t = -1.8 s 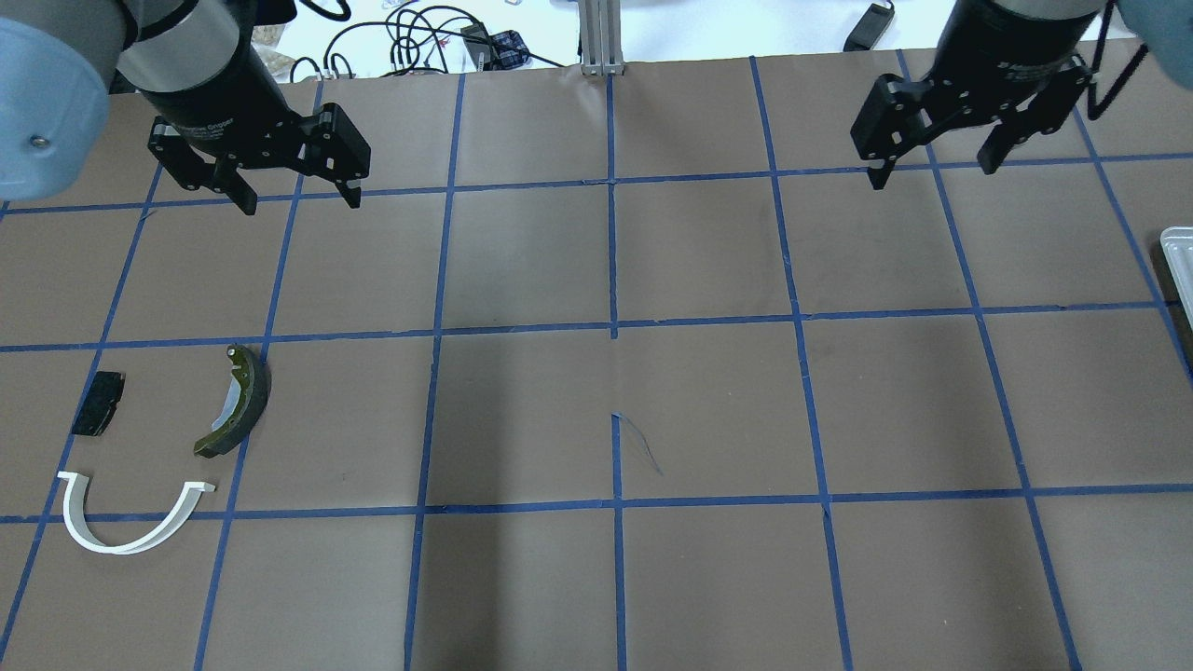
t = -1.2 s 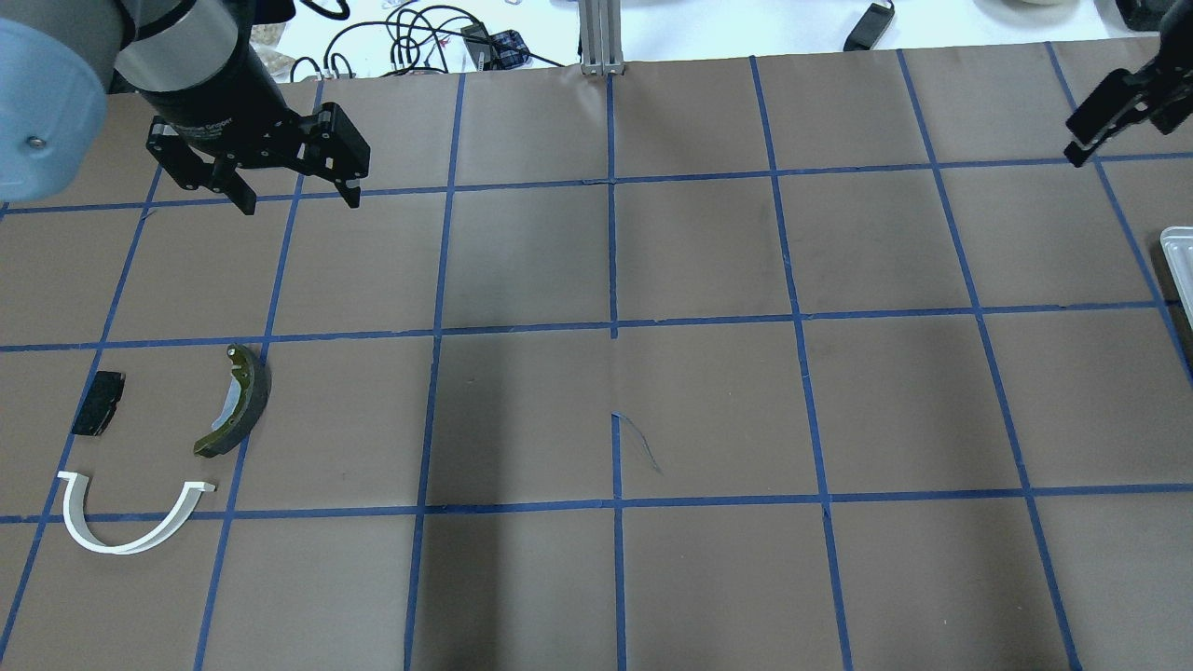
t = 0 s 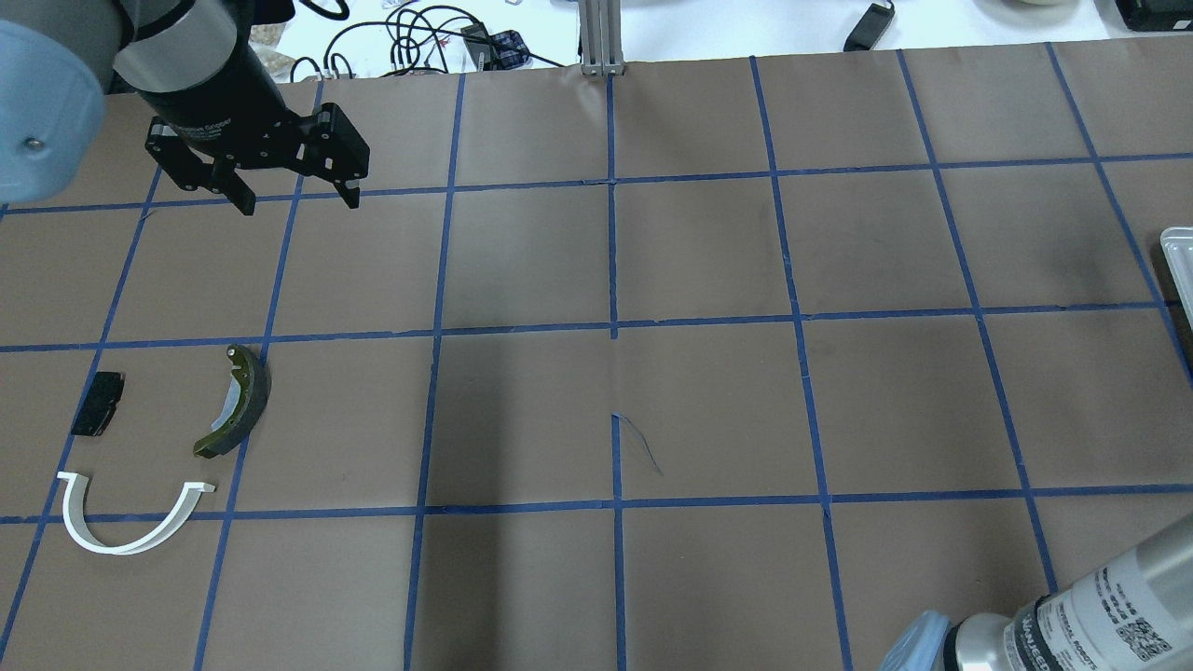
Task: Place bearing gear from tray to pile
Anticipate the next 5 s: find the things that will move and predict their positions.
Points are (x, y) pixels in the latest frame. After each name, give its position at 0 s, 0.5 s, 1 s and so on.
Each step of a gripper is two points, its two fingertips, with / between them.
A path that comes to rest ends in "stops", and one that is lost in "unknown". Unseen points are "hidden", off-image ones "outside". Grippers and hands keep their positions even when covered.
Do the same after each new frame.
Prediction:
small black bearing gear: hidden hidden hidden hidden hidden hidden hidden hidden hidden (931, 189) (715, 246)
robot's right gripper: outside outside outside outside outside outside outside outside (1149, 210)/(1165, 202) (925, 190)/(945, 186) (693, 249)/(713, 247)

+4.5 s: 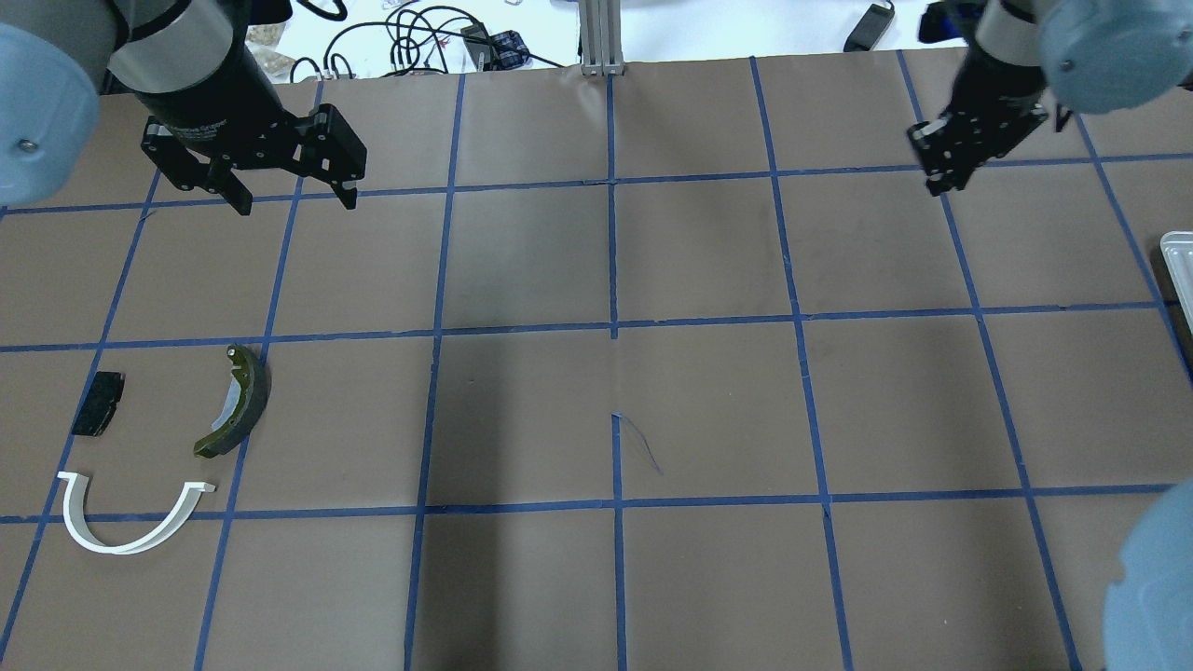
small black bearing gear: (941, 186) (725, 243) (573, 306) (546, 337) (541, 350) (541, 350) (541, 350) (541, 350) (541, 350) (532, 353) (494, 327)
robot's left gripper: (254, 201)/(350, 196) (254, 201)/(350, 196) (254, 201)/(350, 196) (254, 201)/(350, 196) (259, 203)/(354, 197) (350, 239)/(432, 231) (466, 298)/(533, 291) (487, 347)/(551, 343) (494, 349)/(556, 346) (512, 348)/(541, 346) (508, 331)/(525, 331)
robot's right gripper: (938, 189)/(958, 184) (703, 245)/(723, 244) (563, 312)/(581, 313) (536, 340)/(560, 342) (577, 299)/(646, 300) (779, 230)/(856, 226) (1035, 216)/(1118, 218) (1186, 255)/outside outside outside outside

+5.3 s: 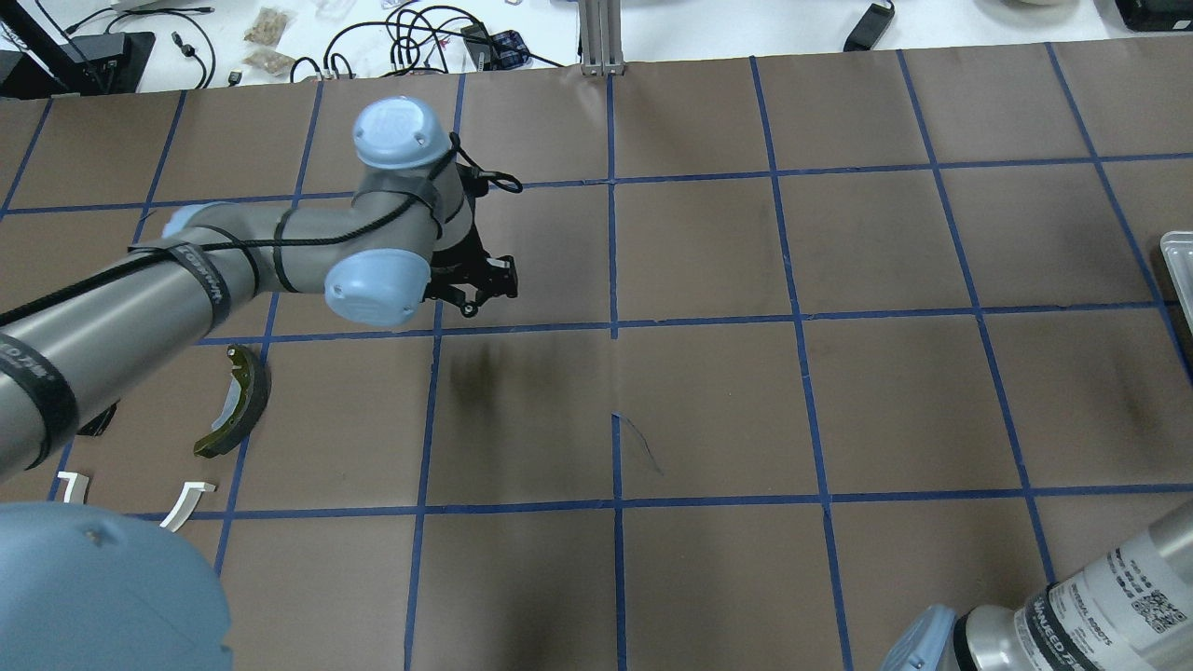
small black bearing gear: (468, 308) (331, 302) (195, 332) (170, 364) (181, 388) stops
small black bearing gear: hidden hidden hidden hidden hidden (1073, 263) (846, 289) (697, 330) (625, 353) (578, 363) (578, 363)
robot's left gripper: (461, 304)/(477, 303) (333, 295)/(349, 294) (197, 327)/(214, 327) (164, 351)/(181, 351) (149, 351)/(199, 352) (173, 320)/(240, 323) (285, 300)/(351, 295) (328, 301)/(394, 291) (332, 301)/(398, 291) (346, 306)/(412, 296) (356, 305)/(421, 295)
robot's right gripper: outside outside outside outside outside (1070, 259)/(1089, 257) (831, 289)/(850, 286) (689, 328)/(706, 326) (618, 350)/(635, 350) (578, 358)/(596, 358) (586, 313)/(648, 310)

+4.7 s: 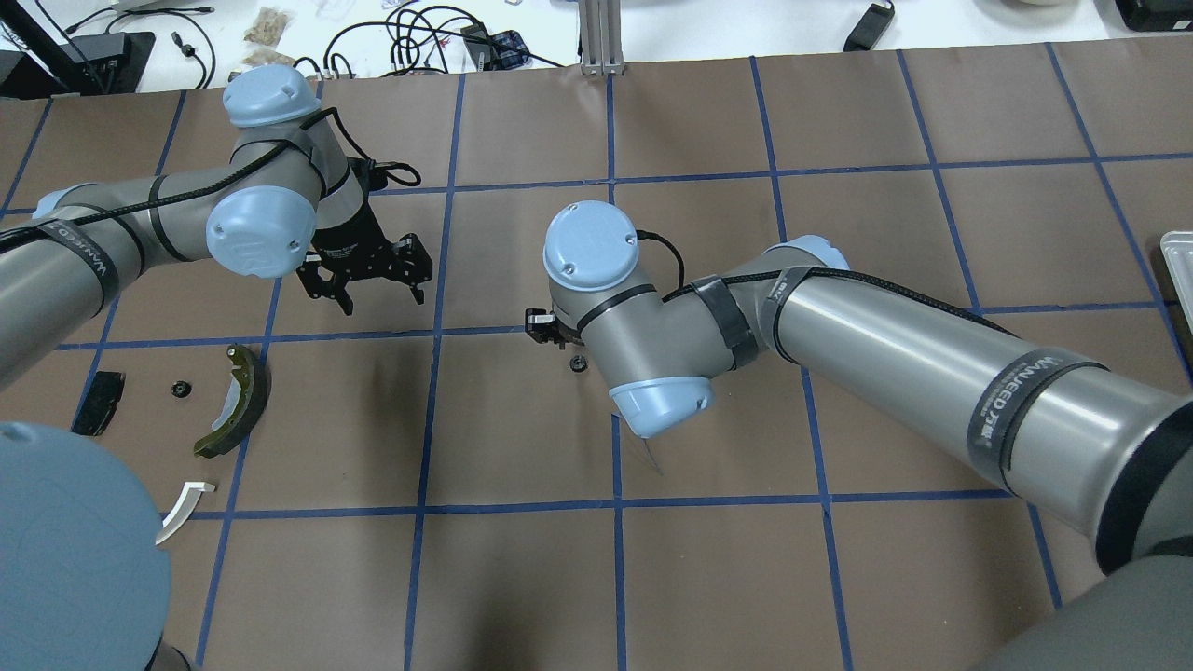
small black bearing gear: (578, 363) (578, 363) (578, 363) (578, 363) (578, 363) (578, 363) (575, 359) (512, 328) (369, 309) (248, 331) (183, 355)
robot's left gripper: (350, 306)/(415, 296) (387, 296)/(451, 290) (491, 314)/(554, 309) (549, 338)/(612, 333) (549, 360)/(612, 354) (547, 359)/(608, 354) (565, 360)/(586, 358) (524, 319)/(545, 317) (367, 303)/(388, 302) (237, 327)/(258, 329) (175, 352)/(196, 354)
robot's right gripper: (569, 343)/(607, 344) (650, 282)/(722, 275) (769, 186)/(854, 182) (817, 153)/(918, 142) (813, 180)/(908, 165) stops

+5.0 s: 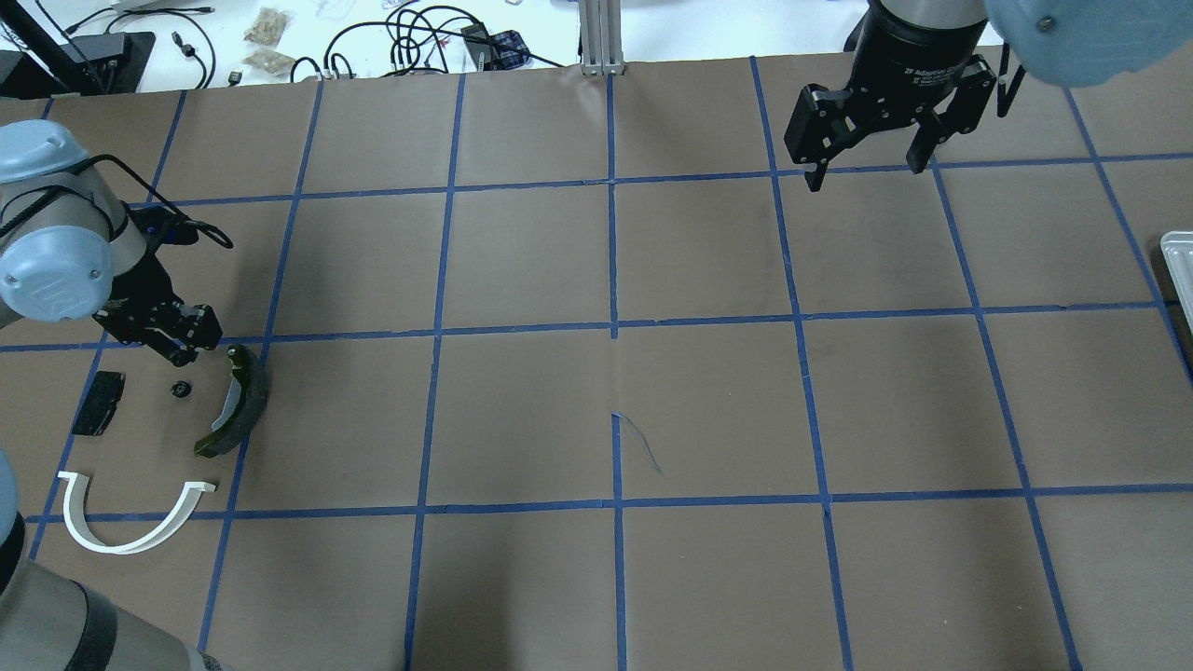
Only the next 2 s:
small black bearing gear: (181, 356) (151, 378) (148, 395) stops
robot's left gripper: (173, 354)/(194, 355) (134, 386)/(156, 387) (129, 377)/(152, 378) (112, 364)/(170, 368) (124, 287)/(194, 299)

